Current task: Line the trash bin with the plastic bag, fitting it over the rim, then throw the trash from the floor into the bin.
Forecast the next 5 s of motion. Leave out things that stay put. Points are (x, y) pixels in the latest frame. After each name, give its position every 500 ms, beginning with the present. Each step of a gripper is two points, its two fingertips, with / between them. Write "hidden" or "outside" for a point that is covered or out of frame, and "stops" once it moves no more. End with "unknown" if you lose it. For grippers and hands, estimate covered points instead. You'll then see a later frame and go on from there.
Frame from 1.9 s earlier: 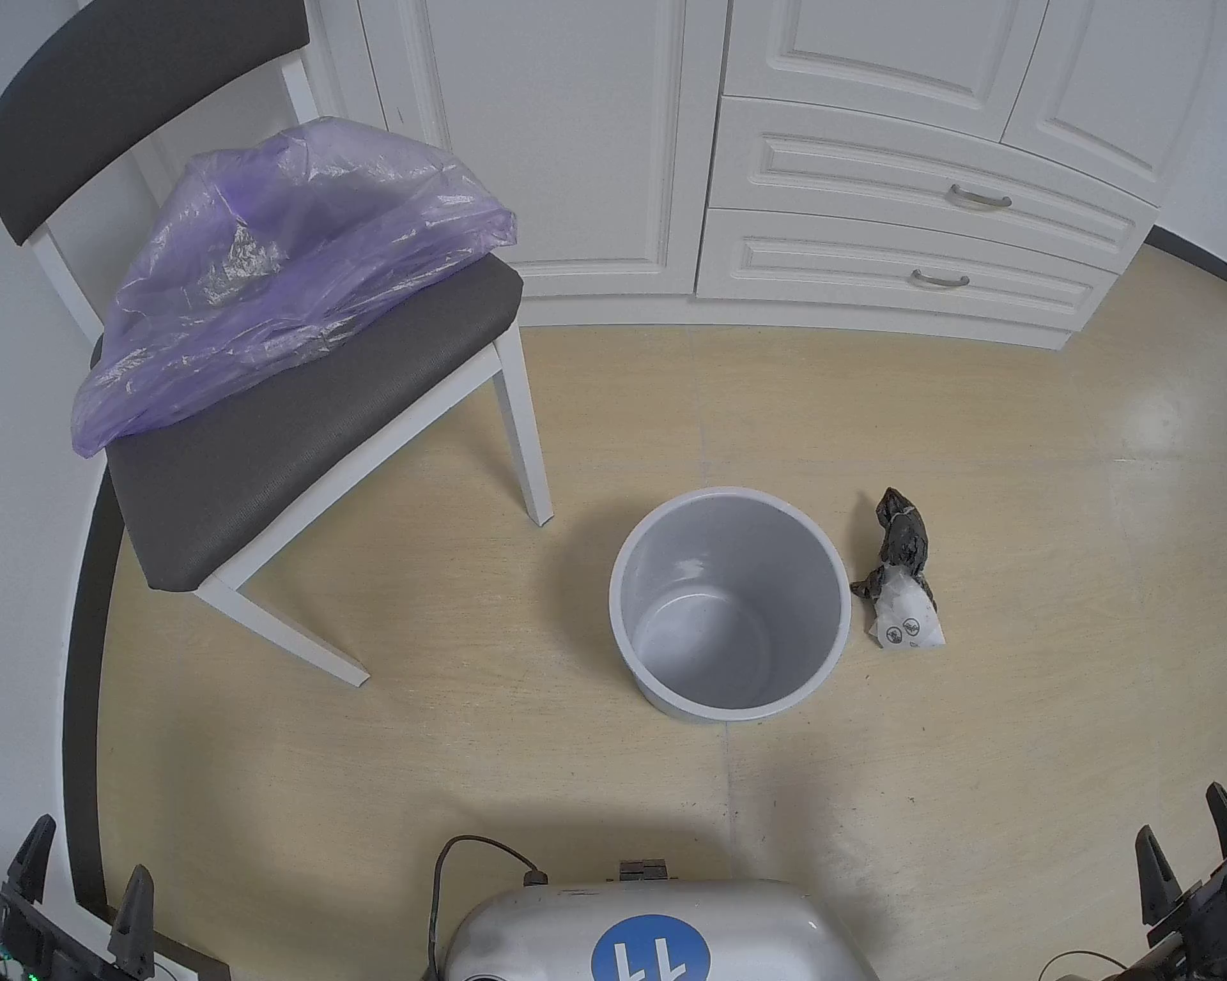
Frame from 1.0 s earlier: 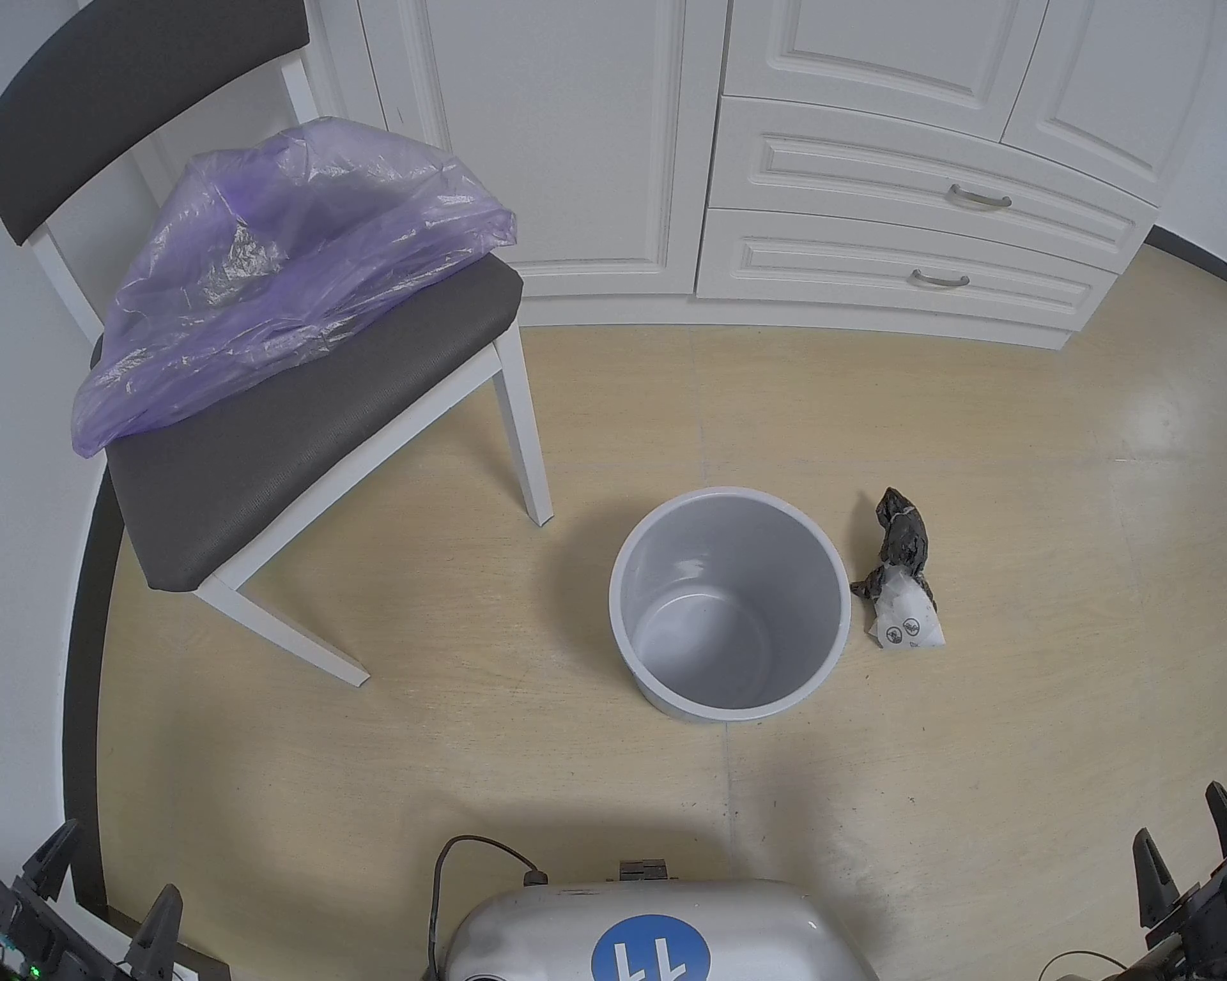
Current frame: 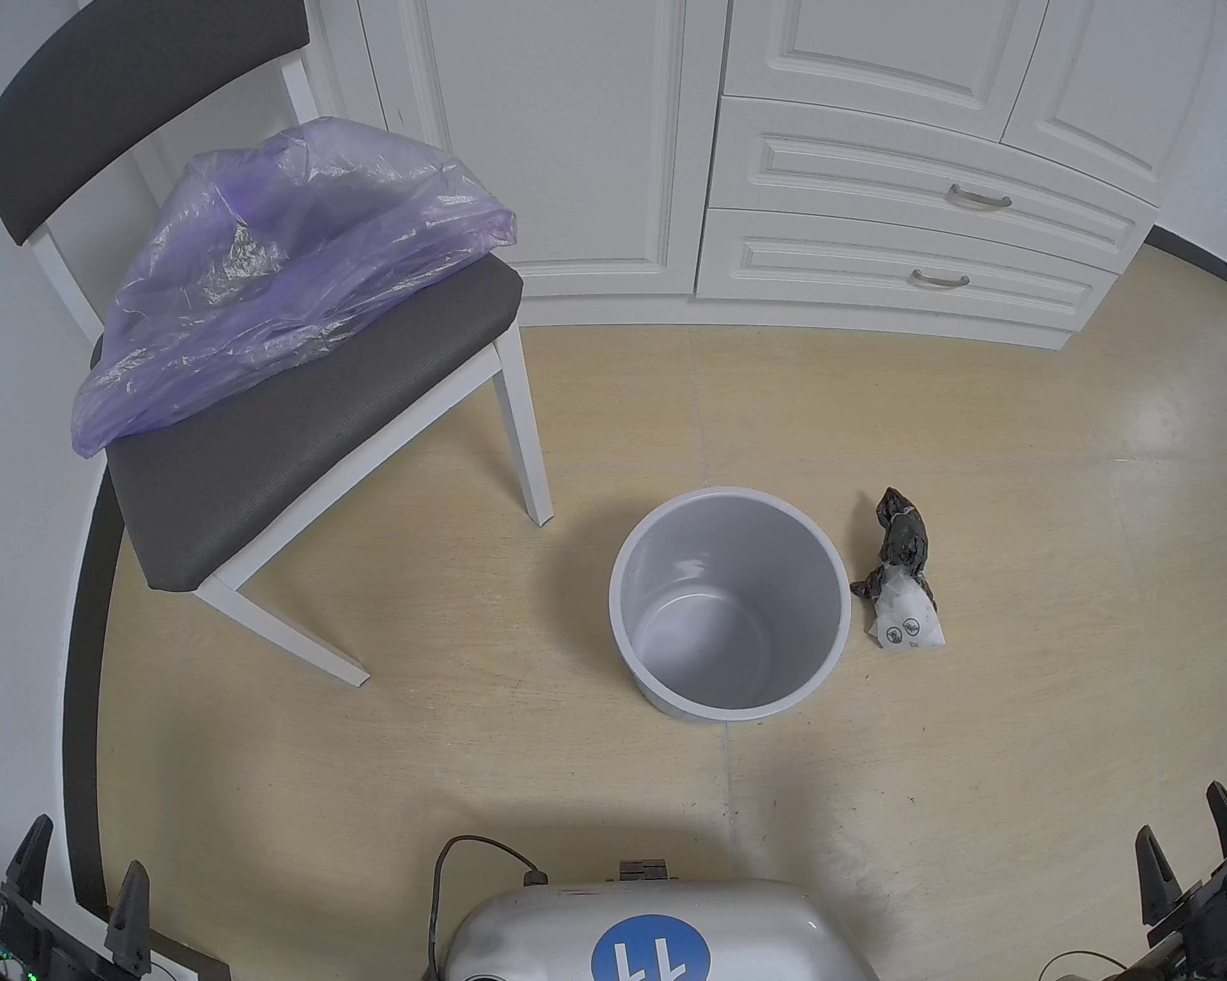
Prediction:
robot's left gripper: (52, 825)/(141, 868) (40, 814)/(126, 855) outside/(65, 769) (11, 524)/(98, 538) (17, 449)/(90, 455) (36, 446)/(106, 449) (34, 407)/(101, 392) (36, 410)/(101, 384) (51, 470)/(120, 462) (55, 439)/(122, 422) (39, 414)/(99, 382)
robot's right gripper: (1145, 831)/(1211, 789) (1154, 822)/(1219, 779) (1191, 750)/outside (1179, 641)/outside (1161, 606)/(1219, 584) (1158, 601)/(1216, 579) (1157, 588)/(1211, 573) (1161, 584)/(1215, 570) (1168, 582)/(1220, 567) stops

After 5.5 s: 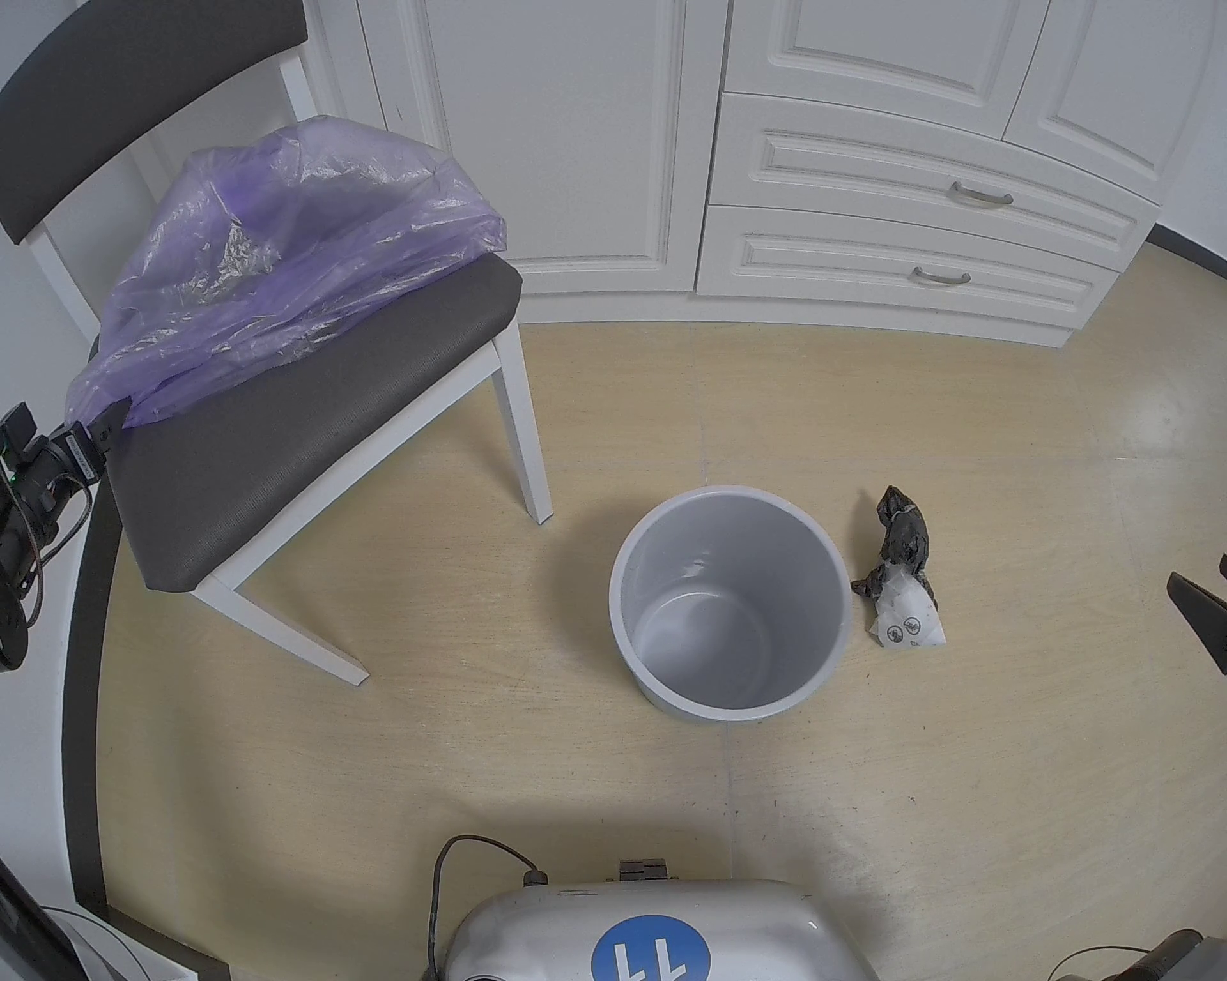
purple plastic bag: (284, 264) (288, 262) (291, 261) (322, 263) (353, 265) (382, 270) (394, 281) (403, 288) (428, 306) (466, 325) (510, 331)
robot's left gripper: (66, 433)/(124, 403) (96, 423)/(104, 419) (102, 409)/(105, 407) (121, 391)/(125, 389) (175, 351)/(180, 349) (229, 347)/(234, 346) (219, 331)/(225, 329) (243, 332)/(250, 331) (242, 318)/(248, 318) (300, 373)/(307, 374) (422, 375)/(431, 377)
robot's right gripper: (1175, 581)/(1224, 563) (1177, 581)/(1225, 562) (1174, 587)/(1223, 566) (1186, 577)/outside (1189, 580)/outside (1190, 561)/outside (1170, 538)/(1222, 530) (1118, 529)/(1174, 527) (1088, 554)/(1149, 544) (1067, 504)/(1134, 496) (1018, 533)/(1095, 519)

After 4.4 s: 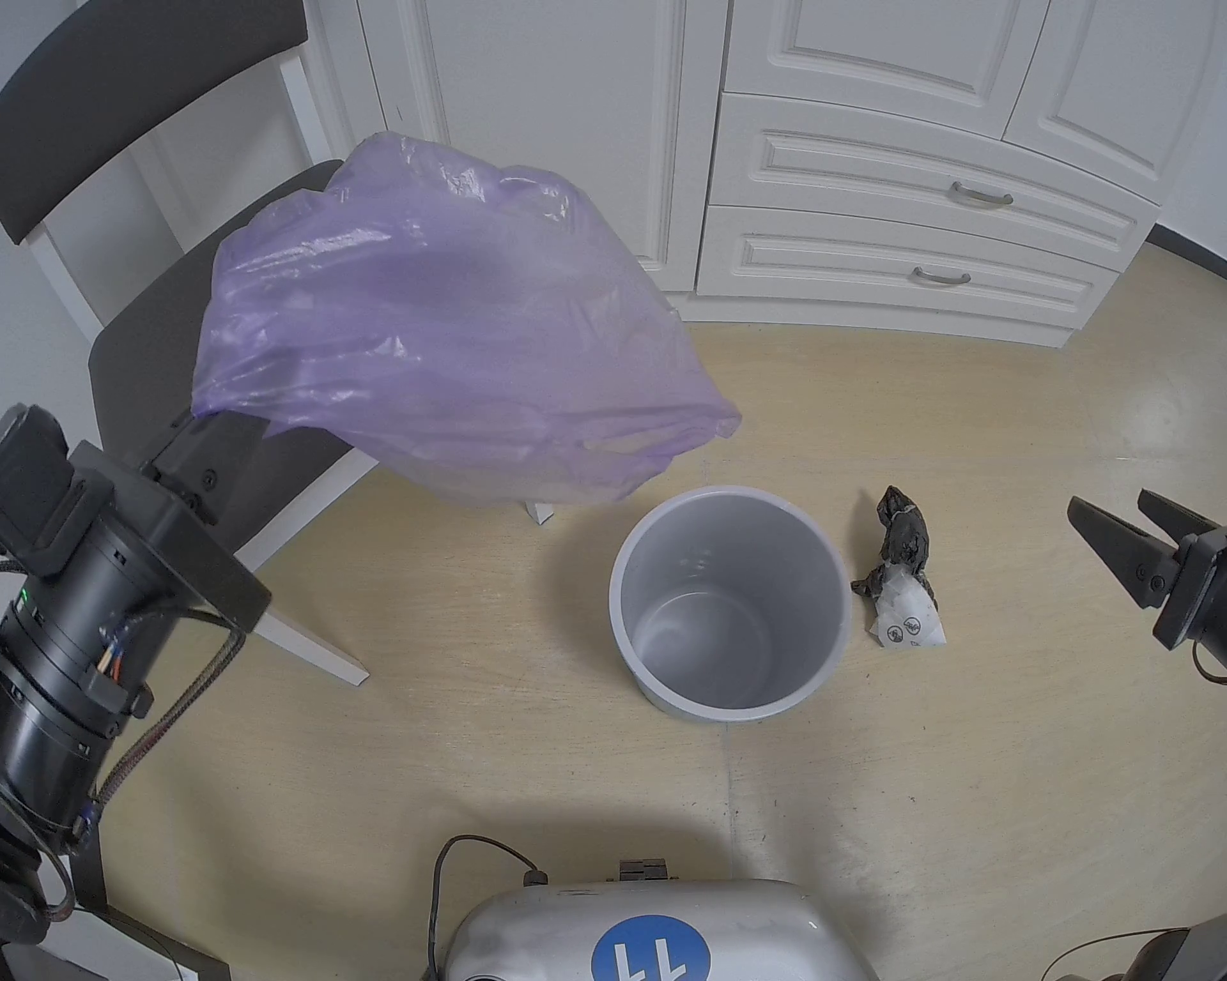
purple plastic bag: (458, 324) (498, 330) (554, 337) (654, 414) (796, 579) (792, 617) (718, 614) (661, 594) (618, 541) (595, 504) (588, 489)
robot's left gripper: (287, 361)/(295, 362) (392, 372)/(400, 373) (537, 420)/(546, 423) (656, 508)/(668, 513) (680, 509)/(694, 517) (681, 511)/(696, 520) (619, 437)/(631, 442) (565, 352)/(578, 355) (498, 434)/(505, 444) (489, 316)/(496, 319) (482, 285)/(489, 288)
robot's right gripper: (1077, 506)/(1142, 498) (1022, 527)/(1098, 514) (1010, 544)/(1090, 526) (992, 567)/(1075, 542) (990, 575)/(1074, 546) (995, 578)/(1079, 549) (1009, 675)/(1089, 613) (997, 697)/(1075, 629) (1018, 649)/(1085, 605) (975, 739)/(1041, 664) (935, 794)/(1005, 708)

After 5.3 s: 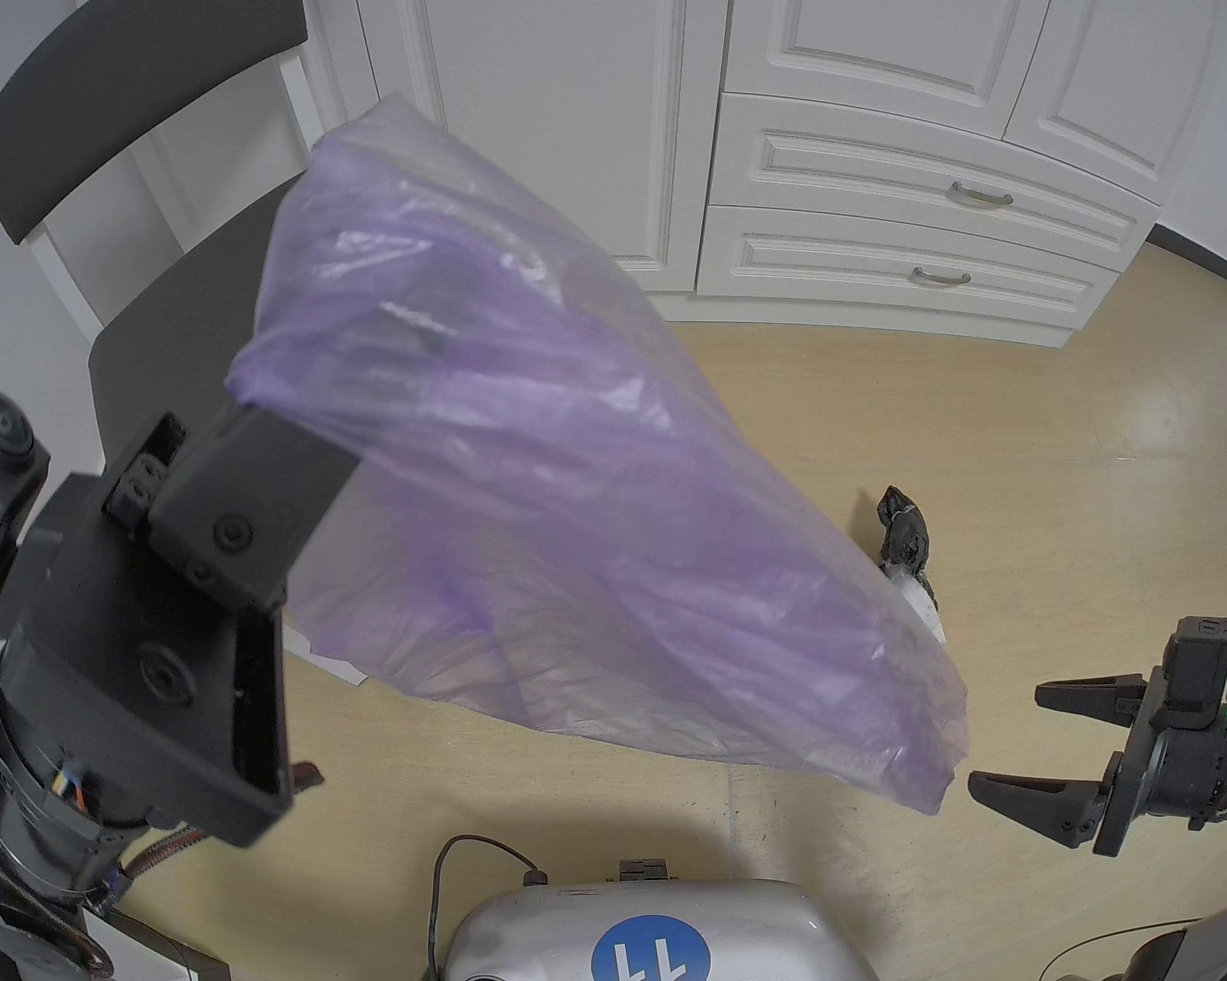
purple plastic bag: (573, 481) (561, 475) (549, 470) (533, 463) (503, 449) (471, 442) (478, 455) (434, 434) (400, 421) (390, 428) (414, 455)
robot's left gripper: (465, 281)/(471, 283) (454, 277)/(460, 279) (439, 274)/(444, 276) (403, 250)/(406, 251) (380, 230)/(381, 230) (343, 202)/(340, 201) (337, 191)/(334, 190) (293, 167)/(287, 164) (167, 91)/(153, 85) (106, 52)/(91, 45) (105, 50)/(89, 44)
robot's right gripper: (975, 781)/(1039, 696) (1028, 715)/(1086, 649) (1030, 682)/(1091, 630) (1001, 687)/(1068, 638) (974, 719)/(1043, 662) (944, 754)/(1013, 684) (946, 779)/(1012, 699) (899, 795)/(972, 721) (807, 723)/(884, 686) (763, 754)/(834, 718) (790, 743)/(824, 725)

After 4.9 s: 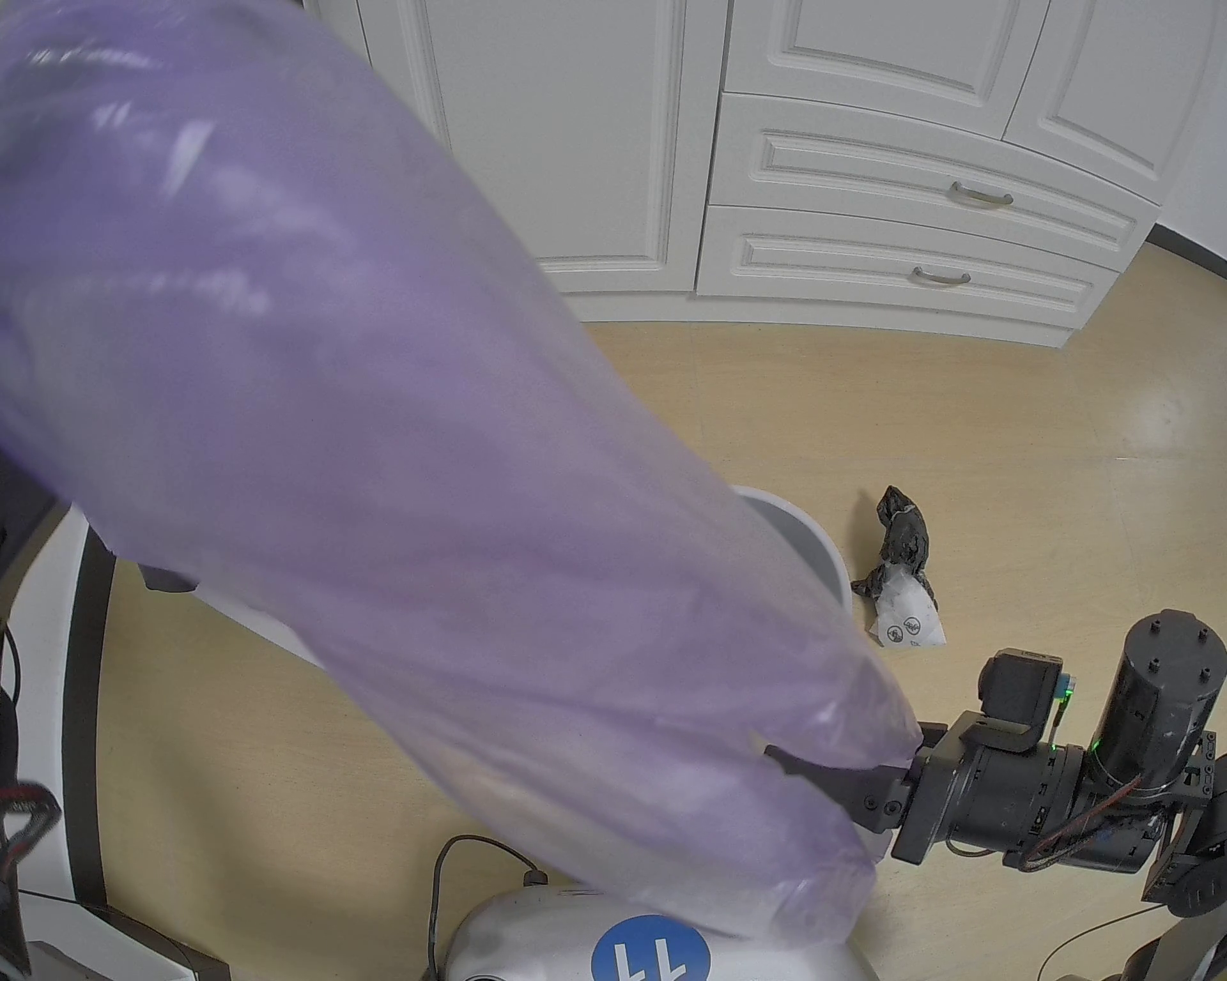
purple plastic bag: (385, 439) (528, 521) (671, 603) (753, 626) (790, 617) (798, 627) (787, 632) (773, 634) (759, 636) (761, 623) (763, 610)
robot's left gripper: (102, 46)/(87, 40) (312, 175)/(312, 170) (539, 445)/(548, 450) (564, 479)/(574, 481) (601, 515)/(610, 517) (589, 568)/(598, 571) (588, 563)/(598, 566) (583, 548)/(592, 551) (511, 531)/(520, 534) (457, 485)/(466, 487) (502, 462)/(511, 463)
robot's right gripper: (771, 759)/(831, 726) (858, 665)/(861, 664) (910, 646)/(914, 645) (964, 602)/(968, 601) (987, 580)/(992, 580) (993, 587)/(999, 585) (987, 610)/(992, 608) (990, 614)/(995, 611) (998, 628)/(1003, 625) (1010, 624)/(1015, 621) (1010, 601)/(1015, 599)

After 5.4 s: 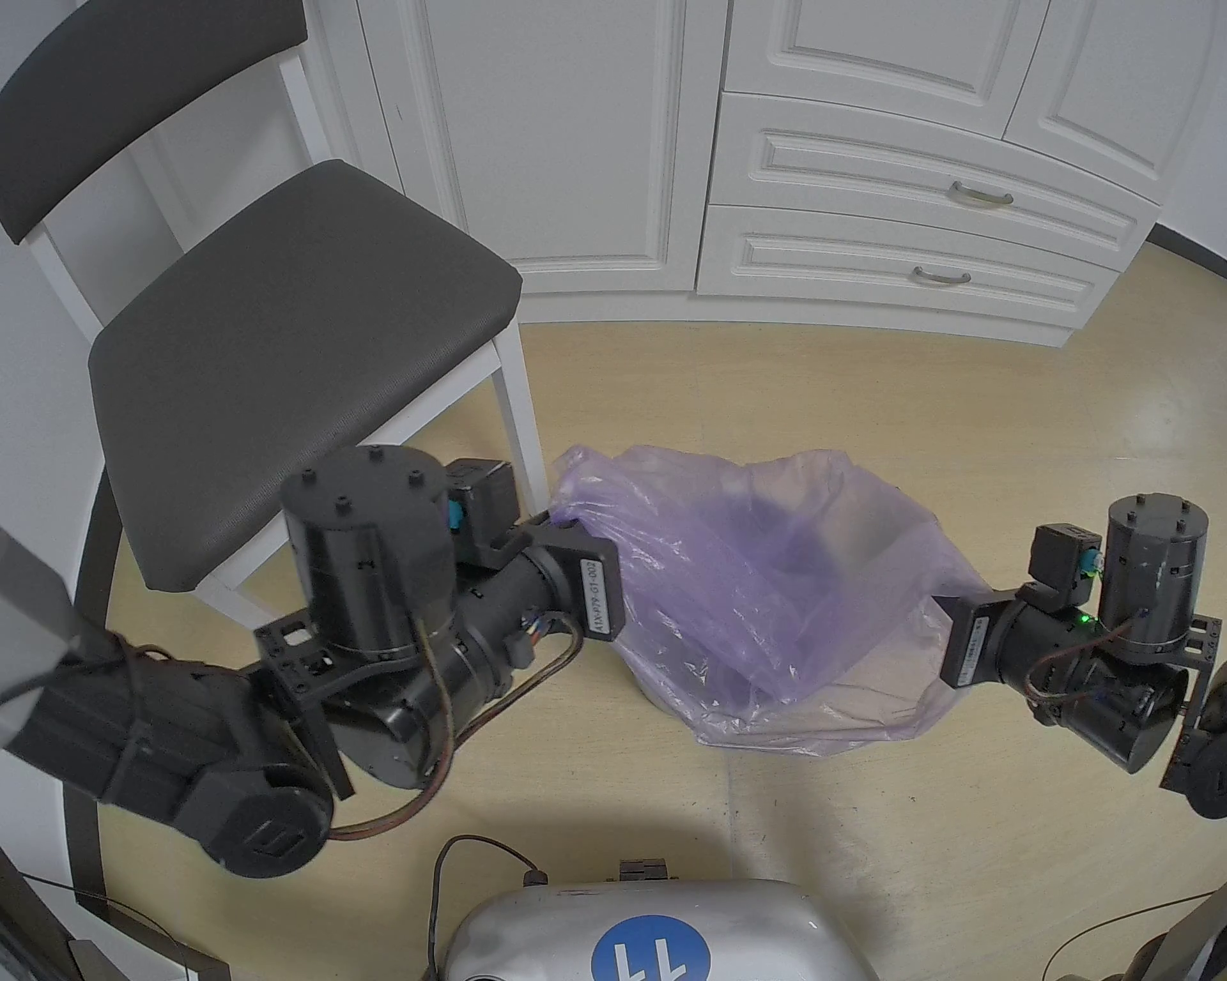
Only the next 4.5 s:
purple plastic bag: (765, 600) (723, 592) (704, 593) (739, 589) (774, 596) (794, 611) (756, 593) (729, 580) (740, 589) (751, 598)
robot's left gripper: (588, 512)/(596, 513) (609, 543)/(617, 544) (596, 522)/(604, 523) (644, 505)/(651, 503) (687, 511)/(692, 508) (713, 540)/(717, 537) (652, 525)/(656, 522) (603, 459)/(607, 455) (626, 462)/(630, 458) (671, 503)/(677, 502)
robot's right gripper: (937, 586)/(942, 586) (795, 567)/(800, 569) (757, 585)/(761, 587) (851, 552)/(855, 554) (917, 552)/(921, 554) (924, 578)/(928, 579) (858, 592)/(861, 594) (840, 549)/(843, 553) (848, 552)/(852, 556) (868, 571)/(872, 574)

